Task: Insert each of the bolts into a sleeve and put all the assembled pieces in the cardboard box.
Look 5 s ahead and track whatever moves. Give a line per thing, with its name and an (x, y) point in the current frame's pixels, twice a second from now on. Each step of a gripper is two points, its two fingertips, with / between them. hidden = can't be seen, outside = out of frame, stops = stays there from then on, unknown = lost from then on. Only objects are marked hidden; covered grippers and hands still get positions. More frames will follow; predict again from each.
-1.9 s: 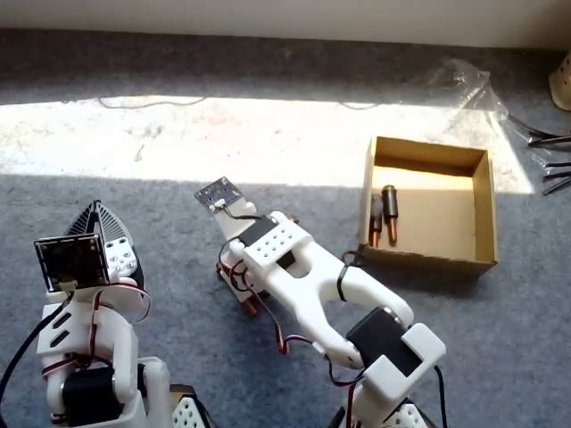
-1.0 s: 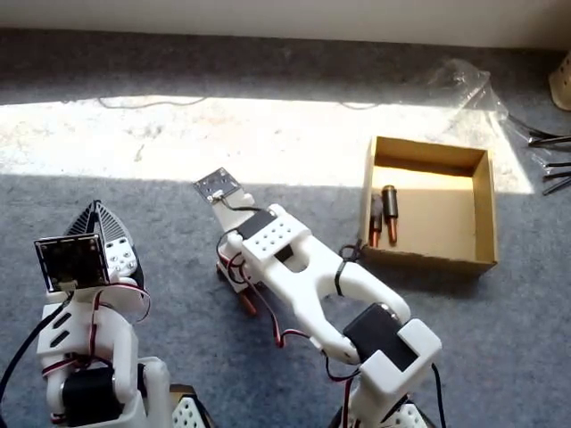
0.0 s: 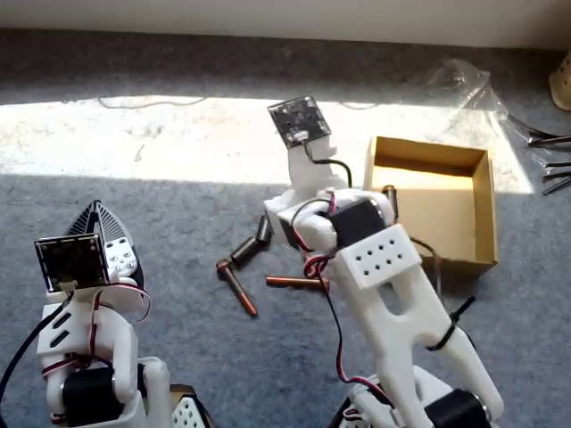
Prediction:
copper bolt: (236, 287) (236, 287) (236, 287) (236, 287) (236, 287) (236, 287) (236, 287) (236, 288) (234, 290) (212, 285) (197, 265)
black metal sleeve: hidden (302, 235) (312, 244) (322, 254) (333, 261) (341, 259) (341, 259) (341, 259) (341, 259) (341, 259) (327, 261)
left gripper: (95, 202)/(99, 201) (134, 203)/(138, 202) (149, 219)/(159, 214) (164, 235)/(179, 226) (180, 251)/(202, 240) (199, 272)/(227, 258) (210, 284)/(236, 268) (217, 284)/(238, 272) (224, 281)/(237, 276) (206, 272)/(218, 272) (192, 250)/(205, 251)
right gripper: (286, 224)/(305, 217) (291, 235)/(311, 226) (301, 245)/(322, 237) (311, 255)/(332, 247) (321, 261)/(343, 255) (329, 258)/(352, 253) (329, 258)/(352, 253) (329, 258)/(352, 253) (329, 258)/(352, 253) (329, 258)/(352, 253) (315, 262)/(336, 254)

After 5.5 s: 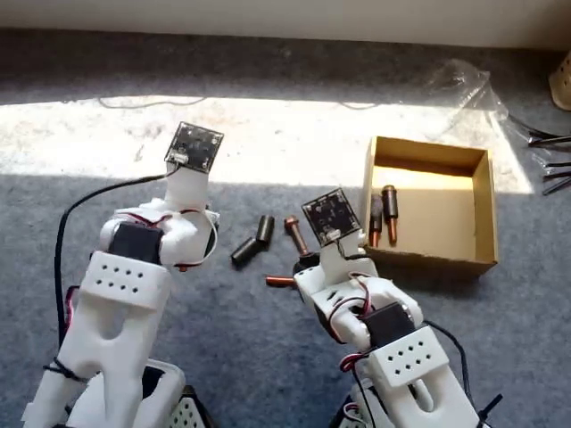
copper bolt: (186, 243) (176, 206) (165, 175) (148, 181) (112, 188) (116, 197) (124, 199) (130, 205) (181, 193) (230, 194) (244, 194)
black metal sleeve: (310, 265) (297, 239) (286, 214) (299, 199) (350, 204) (329, 208) (315, 217) (302, 227) (288, 227) (285, 222) (273, 230)
left gripper: (181, 226)/(195, 228) (169, 193)/(187, 194) (156, 164)/(178, 165) (136, 168)/(160, 169) (95, 179)/(123, 176) (100, 187)/(128, 182) (106, 189)/(134, 183) (110, 196)/(137, 189) (161, 180)/(189, 177) (210, 180)/(239, 180) (221, 183)/(251, 183)
right gripper: (298, 267)/(319, 256) (283, 240)/(306, 228) (271, 214)/(295, 202) (282, 198)/(309, 185) (332, 200)/(362, 187) (315, 204)/(341, 194) (302, 213)/(327, 203) (288, 221)/(313, 213) (274, 223)/(298, 213) (270, 219)/(294, 207) (259, 232)/(279, 215)

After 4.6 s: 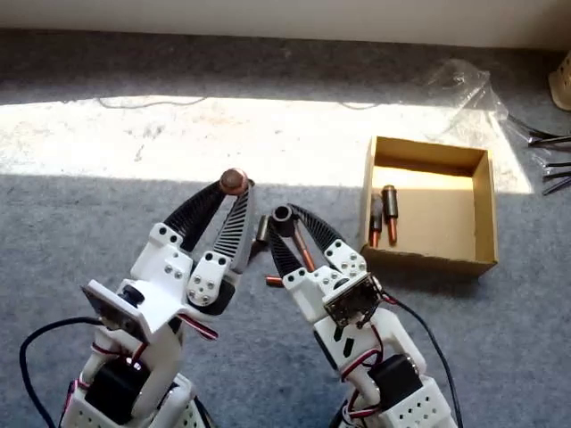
copper bolt: (242, 196) (244, 193) (248, 196) (250, 197) (256, 201) (260, 205) (257, 204) (254, 203) (263, 210) (266, 214) (268, 216)
black metal sleeve: (285, 221) (269, 233) (269, 233) (269, 233) (272, 231) (274, 230) stops
left gripper: (221, 182)/(251, 183) (221, 183)/(252, 183) (226, 185)/(255, 185) (228, 185)/(257, 185) (235, 189)/(263, 190) (240, 192)/(267, 194) (236, 192)/(262, 192) (234, 192)/(260, 192) (244, 197)/(269, 198) (248, 200)/(273, 202) (251, 203)/(276, 205)
right gripper: (270, 218)/(294, 206) (255, 237)/(274, 218) (256, 237)/(274, 218) (256, 237)/(274, 218) (260, 234)/(278, 216) (262, 233)/(280, 215) (262, 234)/(280, 216) (262, 235)/(281, 216) (264, 233)/(282, 215) stops

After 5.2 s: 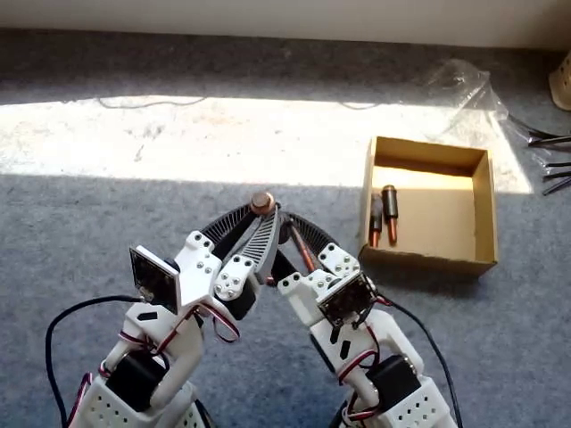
copper bolt: (269, 218) (269, 218) (269, 218) (276, 220) (280, 222) (281, 224) (288, 224) (299, 221) (310, 218) (330, 218) (366, 229)
black metal sleeve: (279, 228) (279, 228) (279, 228) (281, 228) (282, 227) (282, 227) (288, 224) (298, 219) (308, 215) (329, 216) (365, 227)
left gripper: (252, 204)/(277, 206) (252, 204)/(277, 206) (252, 204)/(277, 206) (260, 206)/(284, 208) (264, 205)/(289, 208) (266, 201)/(294, 209) (242, 191)/(271, 199) (202, 179)/(226, 180) (161, 166)/(182, 162) (140, 181)/(159, 176) (163, 192)/(168, 192)
right gripper: (267, 228)/(287, 213) (267, 228)/(287, 213) (267, 228)/(287, 213) (268, 227)/(290, 213) (269, 226)/(292, 212) (269, 226)/(292, 213) (275, 223)/(299, 211) (285, 217)/(309, 205) (294, 211)/(319, 199) (316, 210)/(341, 200) (353, 220)/(377, 216)

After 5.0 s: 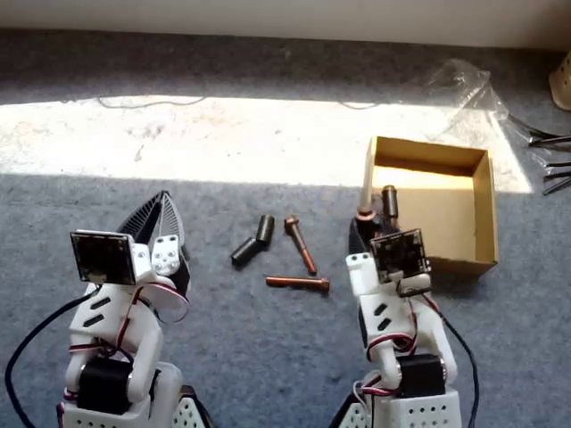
copper bolt: (366, 229) (401, 218) (419, 198) (419, 200) (414, 206) (410, 208) hidden hidden hidden (405, 209) (405, 209)
black metal sleeve: (365, 227) (401, 216) (420, 191) hidden hidden hidden hidden hidden hidden (404, 198) (404, 198)
left gripper: (163, 192)/(168, 192) (169, 198)/(173, 198) (169, 199)/(174, 199) (171, 200)/(175, 200) (173, 200)/(177, 201) (173, 201)/(178, 202) (161, 204)/(166, 204) (147, 208)/(151, 208) (138, 210)/(143, 210) (126, 211)/(130, 211) (107, 213)/(112, 212)
right gripper: (353, 220)/(377, 216) (388, 209)/(416, 205) (408, 189)/(432, 188) (409, 190)/(430, 190) (404, 196)/(424, 196) (399, 197)/(423, 197) (363, 199)/(387, 195) (320, 202)/(343, 193) (289, 218)/(313, 207) (262, 230)/(295, 219) (242, 206)/(286, 198)

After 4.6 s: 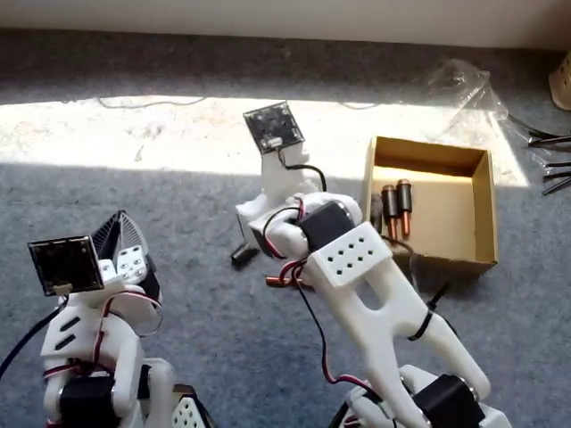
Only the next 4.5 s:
black metal sleeve: hidden hidden (265, 229) (265, 229) (265, 229) (265, 229) (265, 229) (267, 234) (277, 230) (302, 219)
left gripper: (120, 211)/(124, 211) (104, 213)/(109, 212) (108, 215)/(112, 215) stops
right gripper: (252, 225)/(288, 214) (239, 202)/(285, 193) (241, 213)/(280, 214) (247, 218)/(282, 221) (252, 222)/(283, 228) (252, 226)/(281, 231) (254, 227)/(278, 232) (258, 234)/(278, 233) (267, 233)/(286, 225) (292, 225)/(311, 213)

